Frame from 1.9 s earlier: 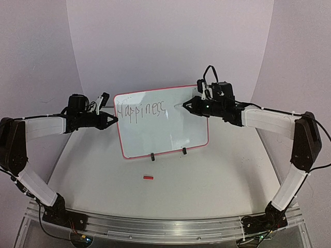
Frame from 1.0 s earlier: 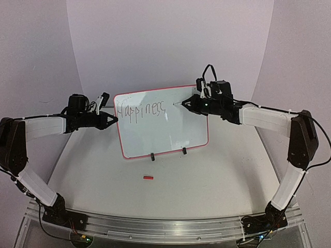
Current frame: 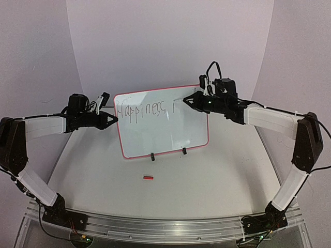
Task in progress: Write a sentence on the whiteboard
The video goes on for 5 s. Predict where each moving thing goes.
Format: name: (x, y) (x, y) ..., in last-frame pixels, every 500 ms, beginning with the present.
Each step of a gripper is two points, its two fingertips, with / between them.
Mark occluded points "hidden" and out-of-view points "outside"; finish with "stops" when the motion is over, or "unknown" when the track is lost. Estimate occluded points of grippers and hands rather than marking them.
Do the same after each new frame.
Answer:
white marker pen: (183, 100) (181, 99) (181, 99) (182, 99) (183, 101) (184, 104) (184, 108) (184, 108) (184, 106) (185, 104) (189, 102)
right gripper: (184, 99)/(183, 101) (182, 98)/(182, 100) (182, 97)/(182, 100) (183, 98)/(182, 101) (184, 100)/(183, 103) (185, 103)/(185, 105) (185, 107)/(185, 109) (185, 106)/(185, 109) (185, 104)/(185, 107) (186, 102)/(185, 105) (190, 101)/(190, 104)

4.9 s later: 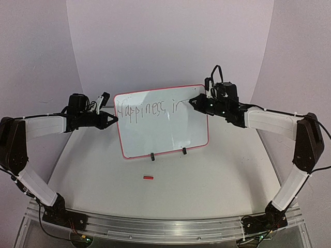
white marker pen: (189, 101) (190, 107) (190, 110) (171, 117) (153, 125) (135, 132) (135, 132) (135, 141) (139, 148) (140, 147) (138, 142)
right gripper: (189, 100)/(189, 102) (191, 106)/(190, 108) (191, 109)/(191, 112) (172, 116)/(172, 119) (153, 124)/(153, 126) (135, 131)/(135, 133) (135, 131)/(135, 134) (136, 140)/(136, 142) (139, 147)/(139, 150) (140, 145)/(140, 148) (138, 141)/(138, 143)

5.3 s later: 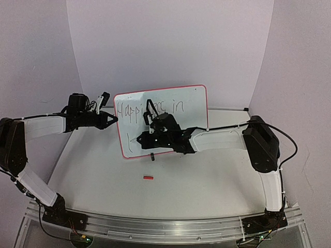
white marker pen: (137, 139) (138, 144) (140, 146) (140, 142) (140, 139) (141, 140) (144, 138) (145, 131) (144, 135) (145, 138) (147, 141)
right gripper: (137, 138)/(137, 141) (139, 143)/(139, 146) (140, 145)/(140, 147) (140, 141)/(140, 144) (140, 138)/(140, 141) (141, 139)/(142, 142) (144, 137)/(144, 140) (145, 130)/(145, 133) (144, 134)/(144, 136) (146, 137)/(146, 139) (147, 140)/(147, 142)

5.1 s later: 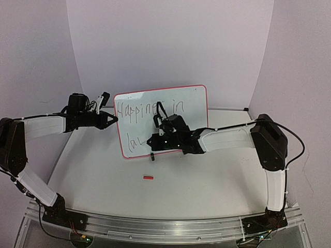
white marker pen: (147, 142) (147, 138) (148, 139) (151, 137) (153, 133) (152, 134) (151, 136) (152, 138) (152, 137) (153, 137) (153, 146)
right gripper: (147, 141)/(147, 143) (147, 137)/(147, 139) (149, 138)/(149, 141) (151, 136)/(151, 139) (154, 132)/(154, 135) (153, 133)/(153, 136) (151, 135)/(151, 138) (152, 137)/(152, 140) (153, 136)/(153, 139) (153, 136)/(153, 139) (153, 145)/(153, 148)

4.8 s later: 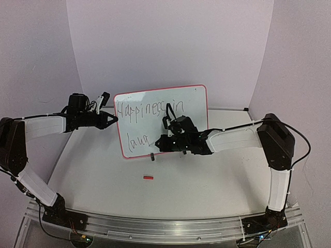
white marker pen: (155, 143) (150, 148) (151, 141) (156, 135) (157, 134) (156, 129) (157, 132) (158, 137) (158, 136) (160, 133) (163, 136)
right gripper: (155, 142)/(155, 145) (150, 147)/(150, 150) (151, 140)/(151, 142) (156, 133)/(156, 136) (158, 133)/(158, 135) (157, 128)/(157, 131) (157, 131)/(157, 133) (158, 136)/(158, 139) (159, 135)/(159, 137) (161, 132)/(161, 135) (164, 135)/(164, 138)

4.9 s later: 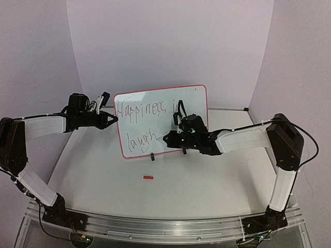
white marker pen: (163, 138) (164, 129) (163, 130) (164, 132) (166, 132) (169, 128) (167, 126) (166, 127) (169, 140) (172, 139) (169, 135)
right gripper: (163, 137)/(163, 139) (164, 128)/(164, 130) (163, 129)/(163, 132) (165, 131)/(165, 133) (167, 131)/(167, 134) (169, 127)/(169, 130) (167, 125)/(167, 128) (167, 126)/(167, 128) (169, 138)/(169, 142) (172, 138)/(172, 141) (170, 134)/(170, 137)

